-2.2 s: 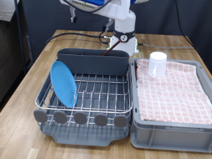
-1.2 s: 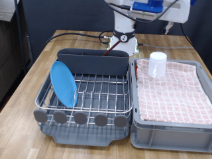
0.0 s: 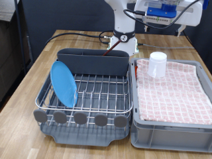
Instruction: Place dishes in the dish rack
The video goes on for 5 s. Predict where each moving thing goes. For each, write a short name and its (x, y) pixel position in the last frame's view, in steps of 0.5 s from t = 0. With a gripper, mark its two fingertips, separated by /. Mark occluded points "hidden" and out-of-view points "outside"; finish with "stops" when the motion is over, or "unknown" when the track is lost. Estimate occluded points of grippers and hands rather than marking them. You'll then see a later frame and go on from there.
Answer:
gripper: (148, 31)/(172, 35) (149, 37)/(172, 40) (150, 45)/(173, 47) (155, 47)/(177, 49) (155, 52)/(177, 54) (151, 58)/(173, 61) (148, 62)/(169, 66) (147, 65)/(168, 68) (146, 69)/(167, 72) (142, 70)/(162, 74) (141, 71)/(161, 74)

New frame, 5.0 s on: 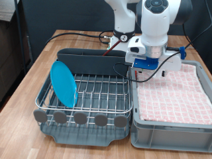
white mug: (157, 65) (156, 64) (154, 61) (152, 54) (147, 45) (131, 45) (117, 51) (114, 58) (127, 58) (133, 68) (139, 79)
gripper: (141, 71)/(161, 74) (147, 72)/(157, 74) (151, 72)/(153, 72) (149, 63)/(151, 64) (143, 52)/(145, 52) (131, 54)/(134, 54) (118, 60)/(121, 60) (116, 67)/(118, 68) (128, 67)/(131, 67) (140, 76)/(143, 76) (142, 87)/(145, 87)

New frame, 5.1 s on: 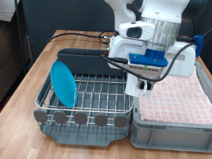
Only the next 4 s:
white mug: (140, 81) (137, 90) (134, 98) (130, 104) (126, 108) (123, 112) (122, 126) (122, 129) (122, 129)
gripper: (142, 89)/(144, 89) (140, 99)/(143, 99) (136, 106)/(139, 106) (131, 111)/(134, 111) (127, 115)/(129, 115) (123, 118)/(125, 119) (115, 120)/(128, 121) (113, 112)/(142, 113) (118, 96)/(149, 98)

